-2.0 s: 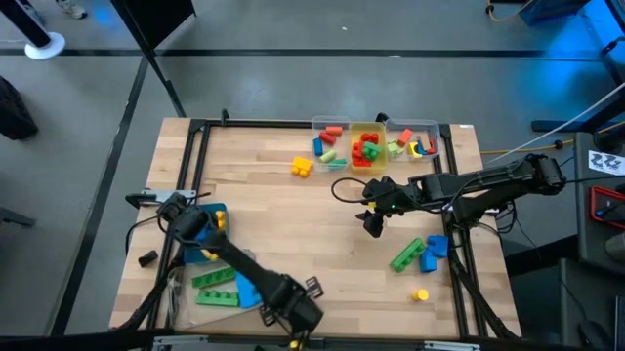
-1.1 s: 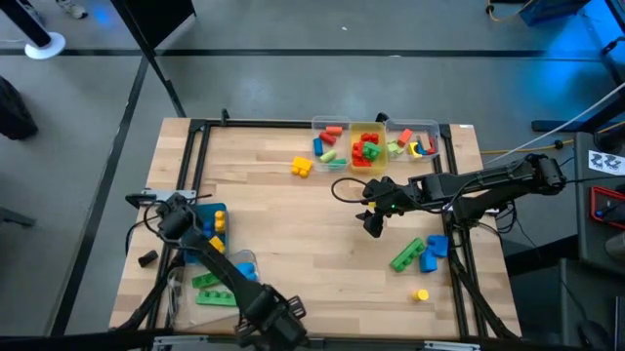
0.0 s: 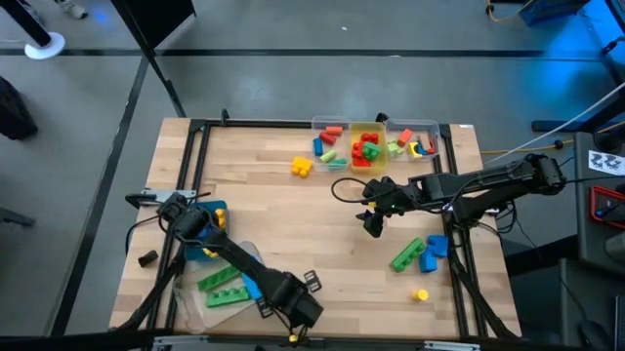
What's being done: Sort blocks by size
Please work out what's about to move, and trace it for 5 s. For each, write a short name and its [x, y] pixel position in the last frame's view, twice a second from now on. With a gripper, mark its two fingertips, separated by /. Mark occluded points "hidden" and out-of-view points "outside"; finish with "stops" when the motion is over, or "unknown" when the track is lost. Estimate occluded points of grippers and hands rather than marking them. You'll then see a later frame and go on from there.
clear plastic container: [220, 288] [221, 291] [215, 294] [209, 300] stops
long green block: [227, 297] [228, 300] [221, 303] [212, 307] stops
long blue block: [252, 278] [253, 283] [248, 290] [242, 302] stops
robot's left gripper: [293, 295]/[293, 295] [296, 286]/[296, 286] [271, 299]/[271, 300] [277, 325]/[277, 325] [294, 301]/[293, 308] [290, 280]/[292, 291] [286, 278]/[289, 288] [287, 279]/[287, 283] [305, 267]/[305, 267] [351, 189]/[351, 189] [371, 126]/[371, 127]
robot's right gripper: [357, 216]/[362, 204] [357, 216]/[362, 204] [357, 216]/[362, 204] [357, 216]/[362, 204] [357, 216]/[362, 204] [357, 216]/[362, 204] [357, 216]/[362, 204] [357, 216]/[362, 204] [362, 209]/[366, 195] [391, 200]/[394, 187] [390, 211]/[392, 196]

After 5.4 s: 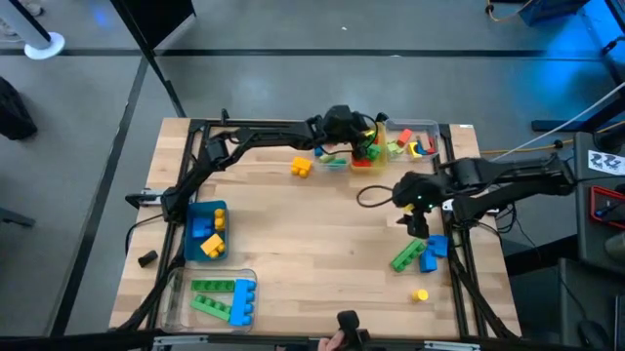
short blue block: [428, 259] [428, 259] [428, 259] hidden hidden [428, 259] [428, 259] [428, 259] hidden hidden [405, 265]
robot's left gripper: [371, 129]/[373, 133] [369, 125]/[372, 134] [363, 135]/[366, 143] [374, 144]/[378, 152] [378, 165]/[379, 175] [366, 166]/[368, 176] [361, 179]/[362, 189] [363, 192]/[363, 202] [358, 196]/[358, 206] [345, 188]/[345, 198] [298, 177]/[301, 189]
robot's right gripper: [398, 223]/[398, 208] [405, 232]/[407, 218] [411, 248]/[417, 234] [418, 263]/[428, 252] [423, 272]/[435, 263] [428, 271]/[443, 265] [422, 266]/[437, 262] [421, 263]/[436, 259] [421, 266]/[436, 262] [422, 267]/[429, 264] [416, 274]/[423, 269]

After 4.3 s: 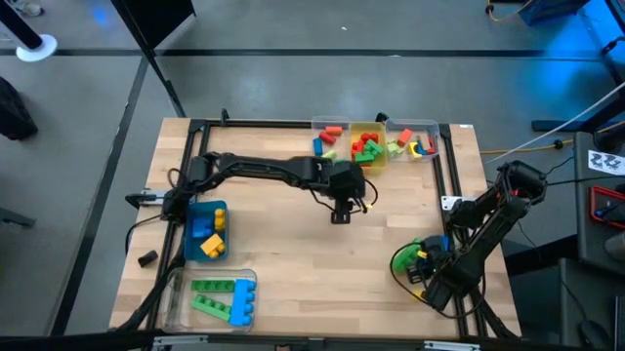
short blue block: hidden hidden [395, 264] [330, 249] [288, 232] [281, 230] [282, 235] [283, 241] [281, 241] [278, 239] [274, 236]
robot's left gripper: [356, 193]/[356, 203] [319, 179]/[321, 190] [271, 185]/[276, 197] [257, 221]/[261, 234] [251, 237]/[255, 249] [258, 235]/[262, 247] [269, 234]/[273, 251] [271, 237]/[275, 253] [274, 234]/[278, 251] [278, 231]/[281, 243] [269, 232]/[271, 242]
robot's right gripper: [422, 266]/[433, 263] [417, 270]/[424, 266] [398, 272]/[404, 268] [330, 252]/[334, 245] [283, 233]/[284, 226] [282, 239]/[280, 229] [285, 245]/[281, 234] [287, 248]/[283, 238] [284, 243]/[281, 232] [284, 244]/[281, 233] [282, 241]/[279, 223]

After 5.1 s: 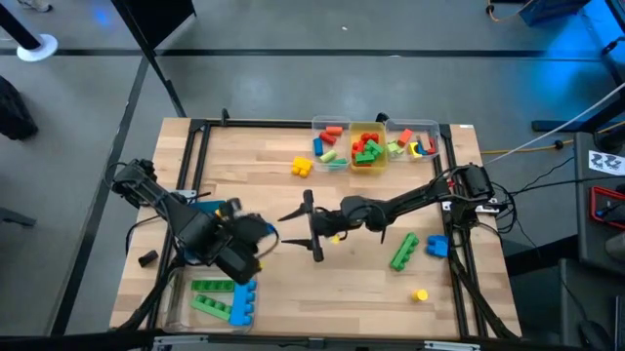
robot's left gripper: [257, 228]/[260, 238] [231, 232]/[234, 241] [207, 229]/[210, 238] [204, 228]/[207, 236] [206, 226]/[210, 239] [215, 223]/[219, 236] [248, 222]/[251, 236] [254, 224]/[257, 238] stops
robot's right gripper: [281, 239]/[278, 219] [302, 237]/[300, 219] [337, 246]/[337, 230] [351, 261]/[352, 244] [355, 271]/[356, 253] [379, 265]/[388, 251] [399, 269]/[394, 251] [403, 268]/[395, 252] [402, 266]/[394, 250] [401, 263]/[398, 255] [393, 268]/[392, 265]

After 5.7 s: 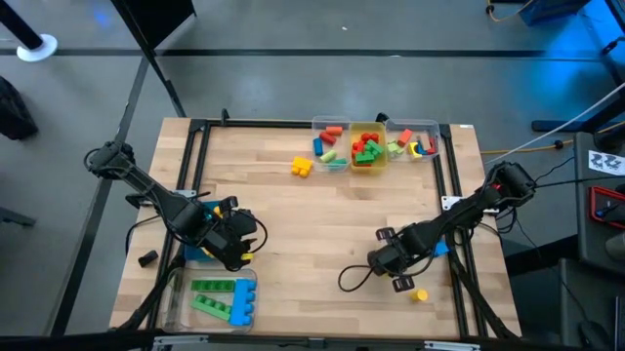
long green block: hidden hidden hidden hidden hidden [419, 244] [421, 241] [418, 243] [402, 245] hidden [260, 265]
robot's left gripper: [254, 224]/[257, 238] [254, 224]/[257, 238] [254, 224]/[257, 238] [254, 224]/[257, 238] [254, 224]/[257, 238] [254, 224]/[257, 238] [254, 224]/[257, 238] [255, 224]/[257, 238] [253, 217]/[256, 232] [251, 210]/[253, 225] [250, 203]/[253, 218]
robot's right gripper: [386, 268]/[385, 265] [380, 262]/[382, 254] [394, 269]/[389, 259] [402, 266]/[397, 257] [414, 260]/[412, 252] [416, 263]/[415, 256] [428, 265]/[427, 258] [431, 264]/[431, 262] [414, 266]/[414, 266] [326, 268]/[326, 268] [270, 289]/[270, 288]

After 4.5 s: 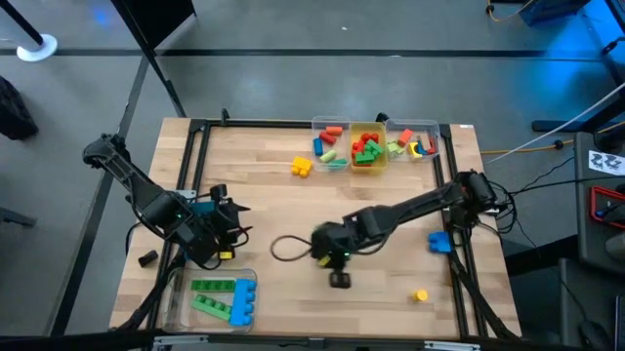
long green block: hidden [260, 265] [249, 280] [239, 295] [227, 307] stops
yellow two-stud block: [302, 167] [302, 167] [302, 167] [302, 167] [302, 167] [302, 167] [302, 167] [302, 167] [301, 167] [299, 172] [295, 186]
robot's left gripper: [251, 210]/[253, 225] [250, 203]/[253, 218] [250, 199]/[254, 214] [251, 197]/[255, 212] [252, 195]/[256, 209] [261, 173]/[266, 186] [292, 153]/[294, 165] [305, 153]/[307, 164] [304, 151]/[307, 162] [299, 161]/[304, 170] [297, 176]/[301, 183]
robot's right gripper: [326, 268]/[326, 268] [270, 289]/[270, 288] [255, 303]/[255, 303] [247, 305]/[245, 301] [259, 300]/[255, 292] [318, 241]/[316, 231] [349, 220]/[347, 210] [372, 209]/[371, 200] [384, 199]/[384, 191] [393, 201]/[394, 192] [390, 202]/[391, 193]

